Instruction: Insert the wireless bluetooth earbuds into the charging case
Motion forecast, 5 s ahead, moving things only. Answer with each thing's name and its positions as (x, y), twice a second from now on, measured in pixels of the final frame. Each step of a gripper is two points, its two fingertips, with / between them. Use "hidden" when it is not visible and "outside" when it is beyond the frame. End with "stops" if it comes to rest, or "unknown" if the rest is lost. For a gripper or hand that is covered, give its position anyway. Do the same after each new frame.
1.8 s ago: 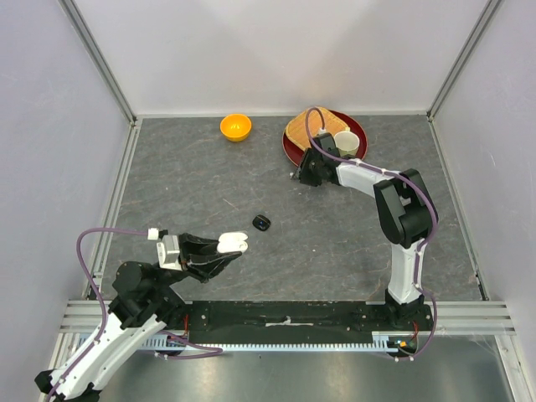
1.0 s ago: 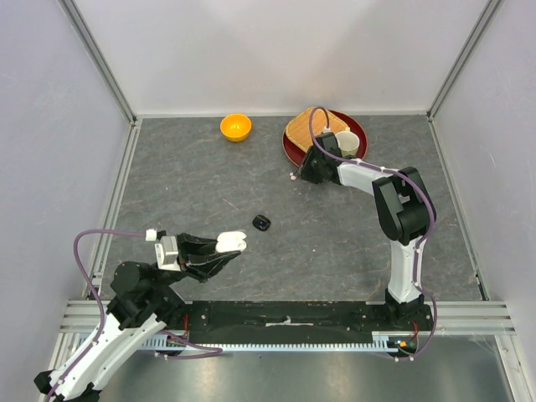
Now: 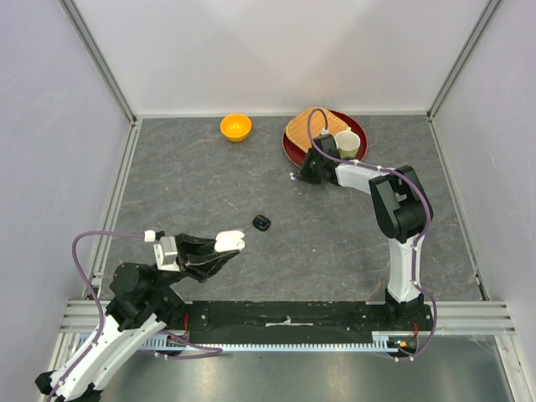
white earbud: (292, 176) (291, 177) (291, 177) (291, 179) (295, 192) (300, 220) (303, 234) stops
robot's right gripper: (297, 175)/(301, 177) (295, 176)/(298, 178) (292, 175)/(296, 177) (292, 175)/(293, 176) (298, 192)/(299, 192) (308, 232)/(309, 232) stops

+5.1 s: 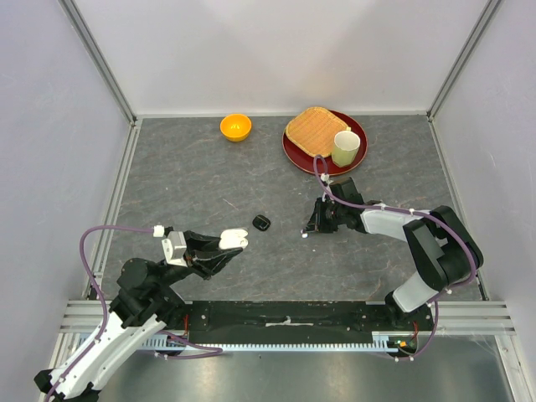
white charging case: (234, 239) (234, 239) (239, 238) (248, 243) (254, 248) (254, 250) (255, 251) (255, 252) (253, 252) (251, 249) (250, 247)
white earbud: (304, 234) (299, 220) (293, 205) (293, 232) (274, 245) hidden hidden hidden hidden hidden (245, 248)
robot's left gripper: (239, 239)/(242, 246) (239, 239)/(242, 246) (244, 238)/(247, 245) (254, 243)/(255, 251) (260, 250)/(261, 258) (261, 251)/(261, 259) (261, 252)/(261, 260) (261, 253)/(261, 261) (259, 252)/(259, 261) (258, 249)/(258, 257) (255, 246)/(256, 255)
robot's right gripper: (305, 231)/(305, 231) (301, 217)/(301, 217) (295, 201)/(295, 201) (296, 227)/(296, 227) (272, 241)/(272, 241) (256, 251)/(256, 251) (253, 246)/(253, 246) (250, 248)/(250, 248) (246, 250)/(246, 250) (246, 256)/(246, 243) (255, 244)/(259, 224)

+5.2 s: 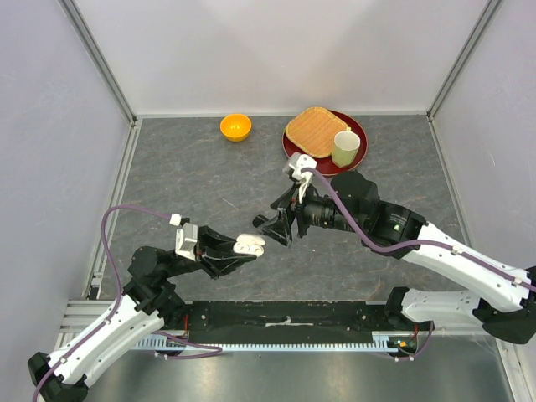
white charging case: (250, 245) (249, 244) (249, 243) (247, 242) (245, 237) (247, 229) (260, 245) (271, 248) stops
robot's left gripper: (255, 246)/(256, 255) (254, 246)/(255, 255) (254, 246)/(255, 254) (253, 239)/(255, 247) (251, 235)/(253, 242) (249, 229)/(253, 231) (261, 248)/(266, 248) (274, 251)/(278, 249) (271, 251)/(278, 248) (262, 250)/(272, 246) (236, 228)/(254, 226)
robot's right gripper: (258, 228)/(270, 206) (262, 205)/(285, 196) (249, 217)/(270, 207) (244, 224)/(262, 213) (241, 227)/(255, 215) (279, 198)/(303, 198) (291, 204)/(314, 208) (293, 202)/(316, 206) (295, 204)/(318, 208) (300, 205)/(323, 209) (305, 206)/(329, 210)

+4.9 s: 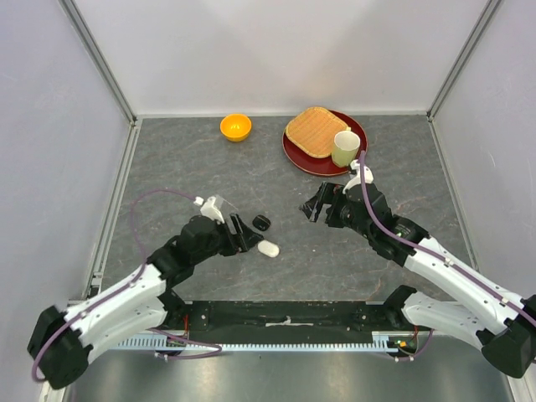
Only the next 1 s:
robot's left gripper: (245, 240)/(262, 236) (214, 206)/(239, 208) (195, 200)/(218, 195)
robot's right gripper: (302, 206)/(326, 210) (324, 201)/(347, 210) (359, 194)/(385, 205)

